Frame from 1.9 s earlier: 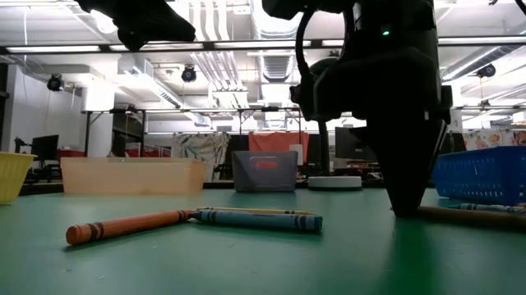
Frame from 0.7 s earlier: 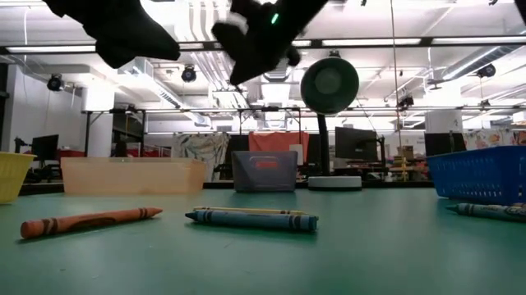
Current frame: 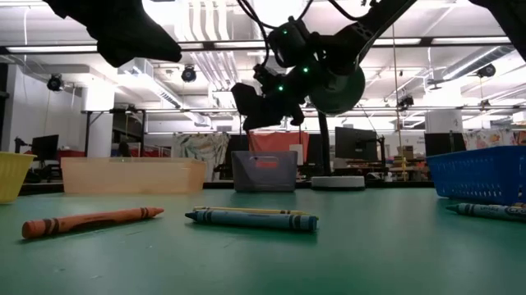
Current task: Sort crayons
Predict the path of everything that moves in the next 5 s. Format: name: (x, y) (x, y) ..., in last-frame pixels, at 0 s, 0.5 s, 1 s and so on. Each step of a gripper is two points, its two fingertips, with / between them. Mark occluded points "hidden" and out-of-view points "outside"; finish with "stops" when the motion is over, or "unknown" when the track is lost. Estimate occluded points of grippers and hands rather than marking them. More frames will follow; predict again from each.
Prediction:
robot's left gripper: (178, 57)/(178, 53) (180, 69)/(180, 65) (182, 72)/(183, 69) (164, 90)/(165, 83) (142, 144)/(144, 139) (130, 186)/(132, 184) (101, 174)/(102, 173) (90, 184)/(83, 188) (109, 176)/(106, 181) (110, 214)/(108, 225) (98, 226)/(98, 228)
robot's right gripper: (246, 126)/(246, 126) (246, 128)/(246, 128) (245, 127)/(250, 128) (220, 105)/(226, 106) (247, 54)/(249, 56) outside outside outside outside outside outside

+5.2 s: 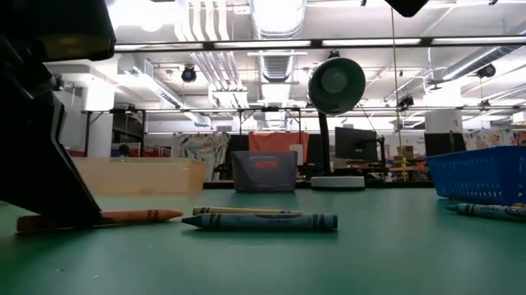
orange crayon: (99, 220) hidden hidden hidden hidden hidden hidden hidden (392, 72) (478, 100) hidden
robot's left gripper: (91, 218)/(91, 219) (153, 13)/(153, 13) outside outside outside outside outside outside outside outside outside
robot's right gripper: outside outside/(304, 9) outside outside outside outside outside outside outside (477, 107)/(477, 107) (469, 122)/(470, 121)

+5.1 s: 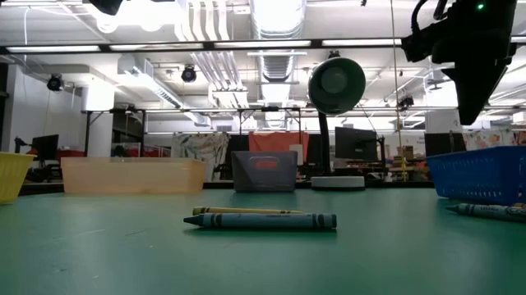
yellow crayon: (251, 213) (251, 213) (251, 213) (251, 213) (251, 213) (251, 213) (251, 213) (251, 213) (254, 212) (256, 201) (224, 159)
robot's left gripper: outside outside (218, 11)/outside (227, 99)/(218, 94) (248, 168)/(236, 169) (233, 189)/(222, 191) (234, 187)/(223, 189) (238, 187)/(228, 189) (239, 206)/(232, 209) (238, 207)/(238, 207) (223, 165)/(223, 165)
robot's right gripper: (468, 122)/(470, 121) (432, 97)/(435, 98) (367, 29)/(368, 35) (358, 25)/(360, 30) (358, 32)/(361, 37) stops

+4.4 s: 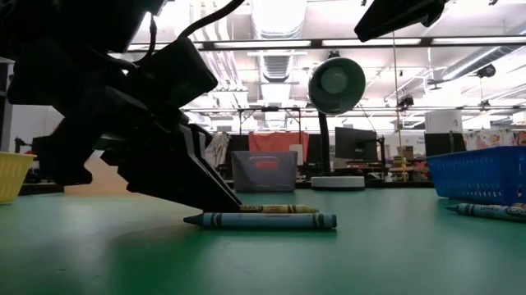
yellow crayon: (263, 210) (230, 167) (188, 142) (146, 152) (135, 167) hidden hidden hidden hidden hidden hidden
robot's left gripper: (236, 210)/(235, 210) (234, 175)/(234, 175) (171, 123)/(171, 123) (138, 152)/(138, 152) (131, 164)/(133, 165) (166, 125)/(168, 124) (204, 45)/(205, 43) (207, 51)/(208, 50) (210, 55)/(211, 55) (215, 44)/(216, 43) (215, 44)/(216, 43)
robot's right gripper: (358, 34)/(360, 38) (358, 35)/(361, 39) (354, 39)/(357, 43) (341, 55)/(345, 57) (333, 68)/(338, 69) (324, 43)/(329, 52) (406, 38)/(413, 58) outside outside outside outside

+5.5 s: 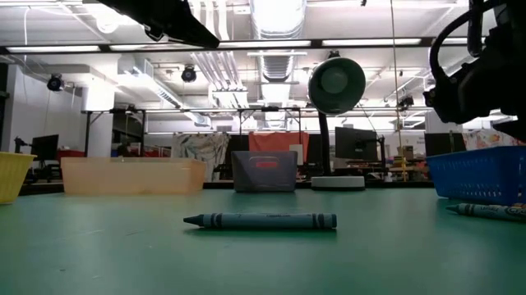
orange-brown crayon: (523, 206) (523, 206) (516, 154) (508, 101) (410, 53) (291, 48) (256, 84) (258, 111) hidden hidden hidden
robot's left gripper: (215, 44)/(216, 44) (215, 44)/(216, 44) (215, 44)/(216, 43) (216, 41)/(218, 40) (219, 26)/(220, 24) outside outside outside outside (180, 2)/outside (194, 33)/(194, 29)
robot's right gripper: outside outside outside outside (412, 41)/(412, 41) (287, 49)/(287, 49) (233, 74)/(233, 74) (251, 113)/(251, 113) (244, 118)/(251, 118) (239, 80)/(245, 82) outside/(263, 2)

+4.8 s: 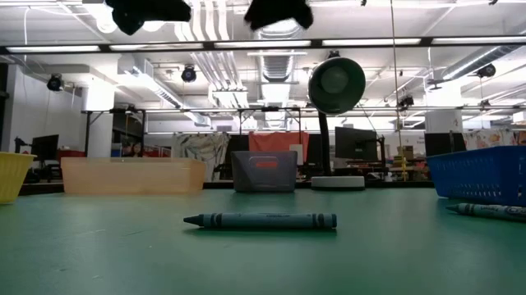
blue crayon: (261, 221) (261, 221) (261, 221) (261, 221) (264, 221) (265, 223) (152, 143) (57, 87) hidden hidden hidden
robot's left gripper: (188, 17)/(188, 13) (210, 34)/(211, 29) (246, 67)/(246, 63) (273, 145)/(276, 149) (259, 213)/(259, 234) (253, 237)/(253, 239) (151, 120)/(151, 120) (6, 115)/(5, 115) outside outside outside
robot's right gripper: (246, 25)/(251, 31) outside outside outside outside outside outside outside outside outside outside

